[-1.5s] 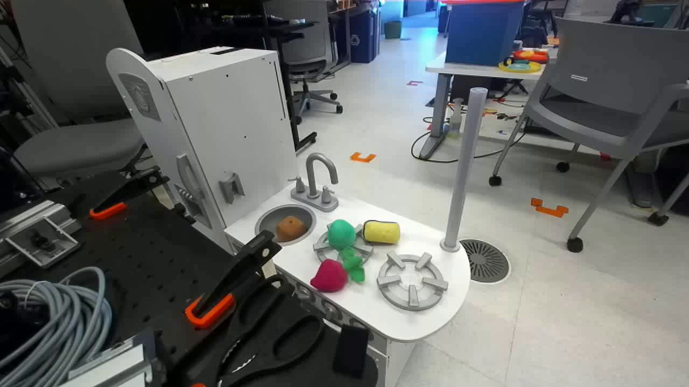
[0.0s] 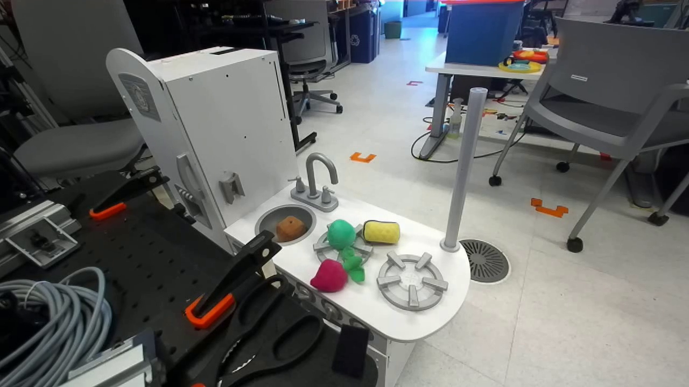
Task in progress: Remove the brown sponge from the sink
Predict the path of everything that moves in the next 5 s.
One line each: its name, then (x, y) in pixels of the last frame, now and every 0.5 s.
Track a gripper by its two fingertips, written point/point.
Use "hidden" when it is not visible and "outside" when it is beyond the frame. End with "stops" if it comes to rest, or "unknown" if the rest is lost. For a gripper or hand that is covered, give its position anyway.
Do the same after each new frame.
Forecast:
gripper: outside (273, 114)/(245, 102) (305, 171)/(280, 159) (307, 214)/(282, 204) (306, 231)/(280, 223) (302, 228)/(275, 223) (303, 232)/(283, 228) (297, 231)/(289, 230) (279, 222)/(272, 221) (282, 223)/(275, 221) (290, 234)/(284, 231)

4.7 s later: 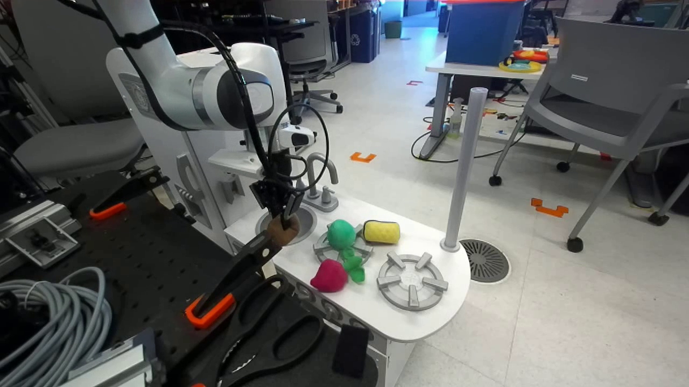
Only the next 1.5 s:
brown sponge: (282, 229) (291, 239) (298, 250) (297, 249)
gripper: (286, 227)/(279, 225) (295, 237)/(288, 235) (303, 249)/(294, 245) (311, 249)/(289, 240)

